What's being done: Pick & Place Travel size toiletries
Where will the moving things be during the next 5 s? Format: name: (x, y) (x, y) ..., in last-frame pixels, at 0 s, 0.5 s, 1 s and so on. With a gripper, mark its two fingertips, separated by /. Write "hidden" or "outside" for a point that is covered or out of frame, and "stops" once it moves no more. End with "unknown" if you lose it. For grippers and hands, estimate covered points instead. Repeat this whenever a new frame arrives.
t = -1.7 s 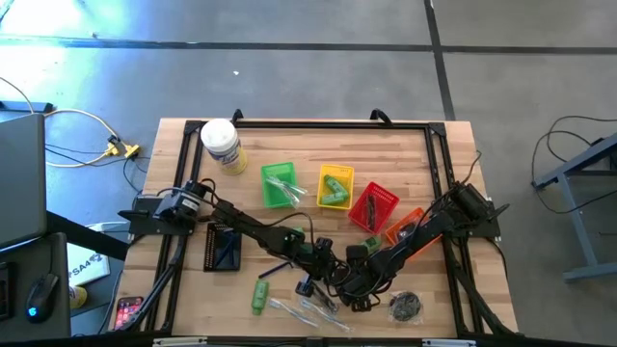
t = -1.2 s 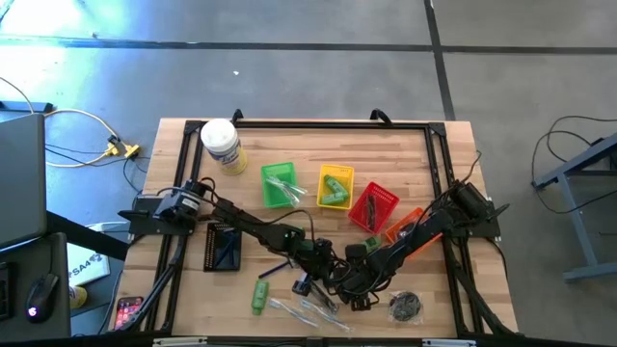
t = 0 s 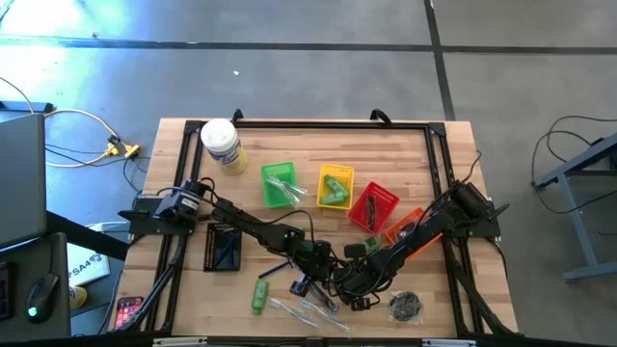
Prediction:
robot's left gripper: (319, 291)/(319, 291) (320, 291)/(320, 291) (321, 295)/(321, 295) (323, 288)/(323, 288) (325, 282)/(325, 282) (324, 282)/(324, 282) (319, 281)/(319, 281) (312, 282)/(312, 282) (330, 272)/(330, 272) (331, 264)/(328, 274) (329, 263)/(323, 277)
robot's right gripper: (345, 268)/(345, 261) (343, 267)/(342, 261) (340, 265)/(340, 259) (341, 267)/(341, 262) (343, 267)/(343, 263) (344, 265)/(344, 262) (346, 265)/(346, 262) (347, 264)/(347, 261) (342, 266)/(342, 258) (344, 267)/(343, 253) (345, 283)/(344, 276)

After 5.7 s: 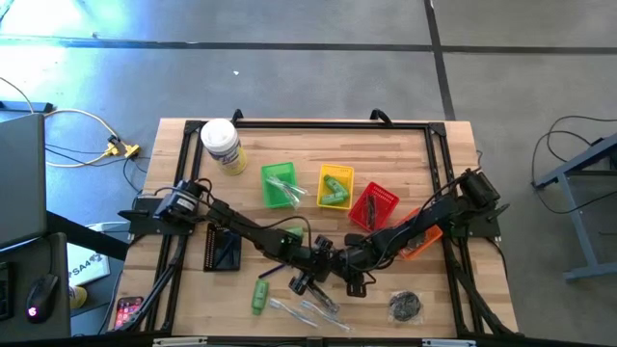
dark wrapped comb packet: (335, 261) (335, 261) hidden hidden hidden hidden hidden (376, 221) (374, 216) (372, 213) (371, 212)
robot's left gripper: (326, 271)/(322, 278) (323, 274)/(323, 275) (314, 284)/(314, 284) (312, 285)/(312, 285) (311, 284)/(311, 284) (306, 282)/(305, 282) (286, 294)/(286, 294) (273, 290)/(272, 290) stops
robot's right gripper: (344, 274)/(344, 264) (346, 276)/(345, 264) (349, 272)/(349, 259) (350, 267)/(350, 254) (349, 264)/(349, 260) (351, 264)/(351, 263) (356, 237)/(356, 236) (387, 205)/(387, 205) (392, 210)/(392, 210) (390, 208)/(392, 206) (376, 223)/(388, 209)

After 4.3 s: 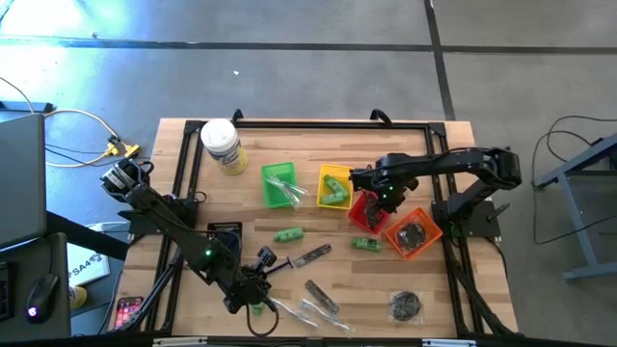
robot's left gripper: (271, 287)/(271, 287) (271, 287)/(271, 287) (272, 288)/(272, 288) (274, 267)/(274, 267) (277, 271)/(277, 271) (271, 253)/(271, 253) (268, 242)/(268, 242) (273, 230)/(273, 230) (275, 212)/(275, 212) (278, 211)/(278, 211) (276, 227)/(276, 227)
robot's right gripper: (391, 209)/(391, 209) (382, 218)/(390, 208) (368, 220)/(381, 204) (341, 191)/(351, 172) (327, 255)/(323, 239) (336, 267)/(336, 266) (355, 246)/(355, 246) (355, 238)/(355, 238) (362, 226)/(362, 225) stops

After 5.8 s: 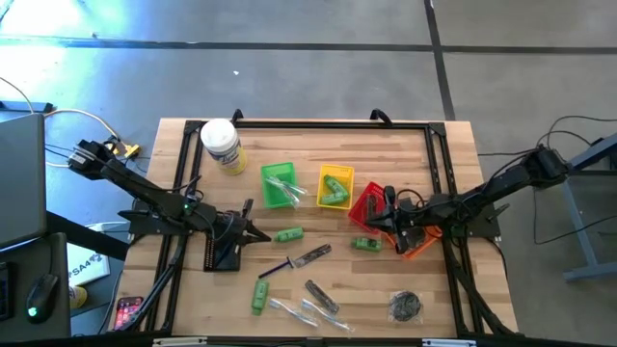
round black item in clear bag: (405, 307) (405, 307) (405, 307) (405, 307) (405, 307) (405, 307) (405, 307) (405, 307) (405, 307) (404, 303) (398, 281)
robot's right gripper: (364, 223)/(364, 223) (364, 221)/(364, 221) (363, 221)/(363, 221) (362, 238)/(362, 238) (381, 285)/(381, 285) (393, 297)/(389, 283) (395, 294)/(391, 281) (393, 296)/(389, 284) (394, 299)/(390, 288) (390, 294)/(390, 292) (380, 296)/(380, 296)

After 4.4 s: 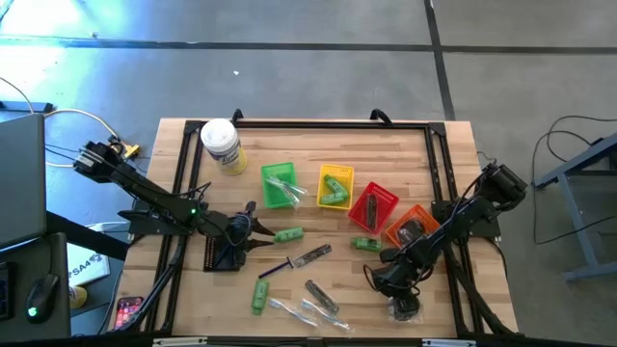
round black item in clear bag: (405, 307) (399, 285) (393, 263) (401, 246) (410, 234) stops
robot's right gripper: (391, 295)/(390, 291) (382, 298)/(382, 298) (386, 260)/(386, 260) (406, 224)/(406, 224) (411, 217)/(411, 217) (405, 220)/(405, 220) (401, 219)/(401, 219) (407, 236)/(407, 236) (411, 240)/(411, 240) (406, 233)/(406, 233) (405, 213)/(405, 212)

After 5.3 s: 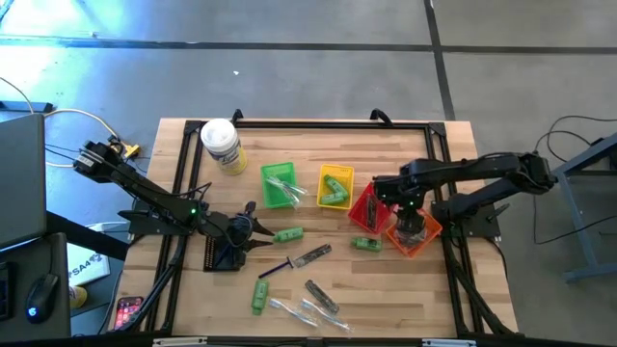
robot's left gripper: (275, 237)/(274, 245) (275, 237)/(274, 245) (275, 237)/(274, 245) (275, 237)/(274, 245) (275, 237)/(274, 245) (276, 237)/(274, 244) (277, 235)/(275, 242) (282, 237)/(282, 244) (288, 224)/(292, 241) stops
robot's right gripper: (406, 216)/(408, 206) (413, 208)/(417, 196) (414, 217)/(414, 217) (411, 225)/(411, 225) (431, 226)/(431, 226) (354, 237)/(354, 237) (354, 259)/(354, 259) (354, 278)/(354, 277) stops

